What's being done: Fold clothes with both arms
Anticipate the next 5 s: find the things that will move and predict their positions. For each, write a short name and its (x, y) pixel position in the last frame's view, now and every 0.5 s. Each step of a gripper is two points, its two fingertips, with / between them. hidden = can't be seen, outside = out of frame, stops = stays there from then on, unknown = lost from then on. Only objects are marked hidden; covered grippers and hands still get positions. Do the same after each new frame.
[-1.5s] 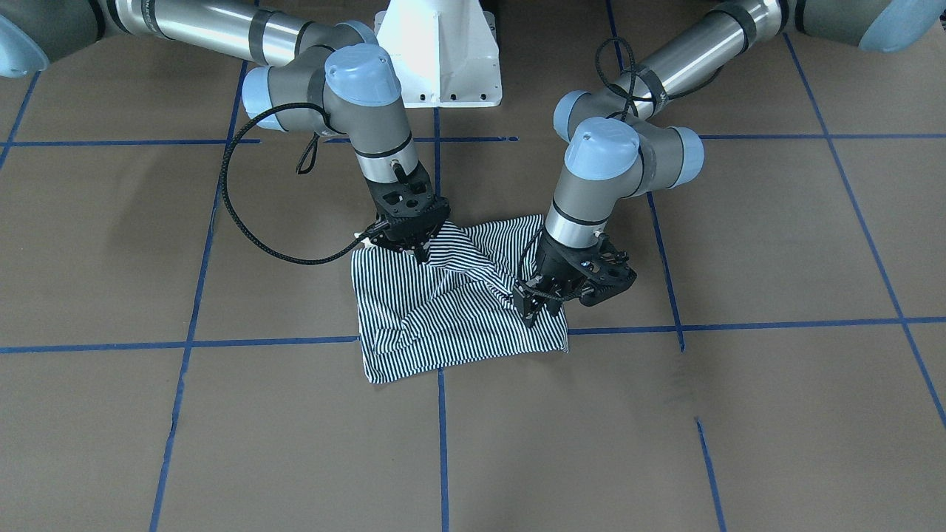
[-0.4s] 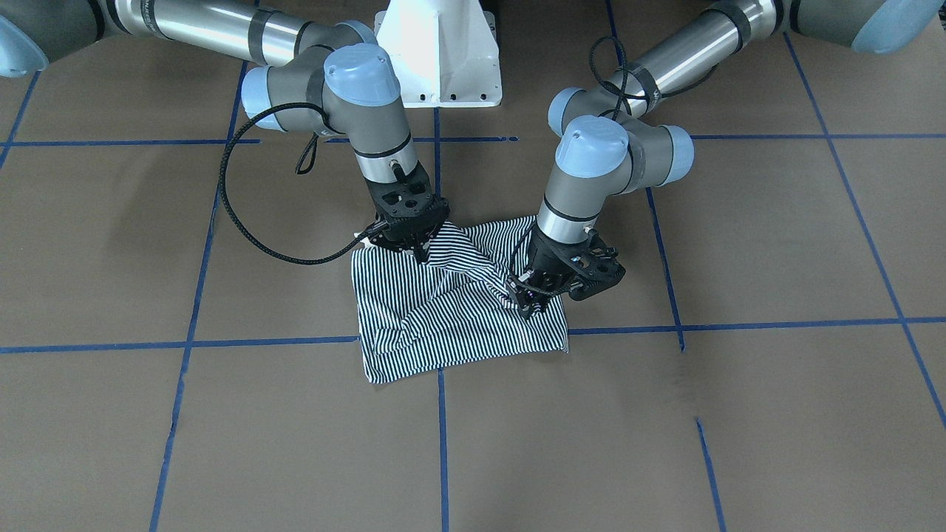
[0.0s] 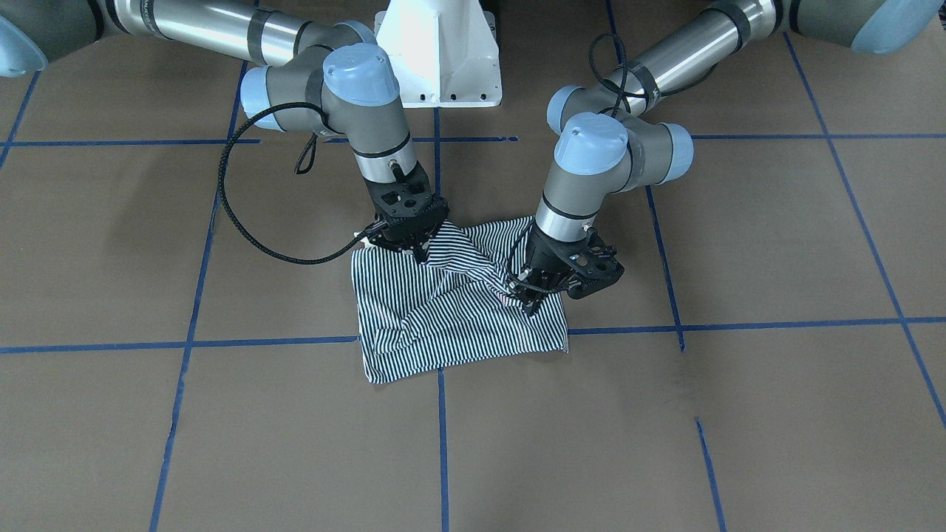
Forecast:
robot's left gripper: (529, 313)/(528, 314) (551, 329)/(550, 329) (559, 336)/(558, 336) (568, 333)/(551, 342) (595, 327)/(552, 347) (608, 316)/(565, 334) stops
robot's right gripper: (421, 261)/(420, 261) (414, 268)/(414, 268) (418, 294)/(417, 294) (430, 303)/(405, 313) (443, 291)/(391, 312) (448, 261)/(397, 278) (457, 252)/(409, 266) (452, 256)/(406, 270) (442, 268)/(398, 281) (421, 287)/(376, 301) (432, 280)/(384, 297)

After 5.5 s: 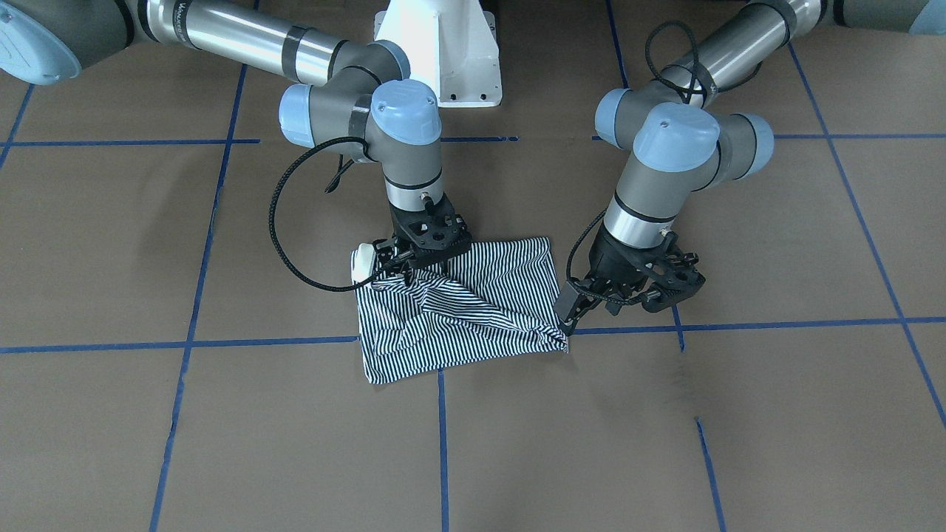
robot's left gripper: (609, 314)/(566, 332) (607, 314)/(565, 332) (606, 314)/(564, 331) (605, 314)/(562, 331) (603, 314)/(560, 331) (614, 308)/(568, 322) (736, 267)/(678, 274) outside/(883, 226) outside outside outside
robot's right gripper: (447, 268)/(404, 283) (426, 281)/(419, 284) (412, 301)/(410, 302) (384, 332)/(381, 332) (392, 338)/(355, 349) (369, 350)/(306, 365) (208, 356)/(132, 376) outside outside outside outside

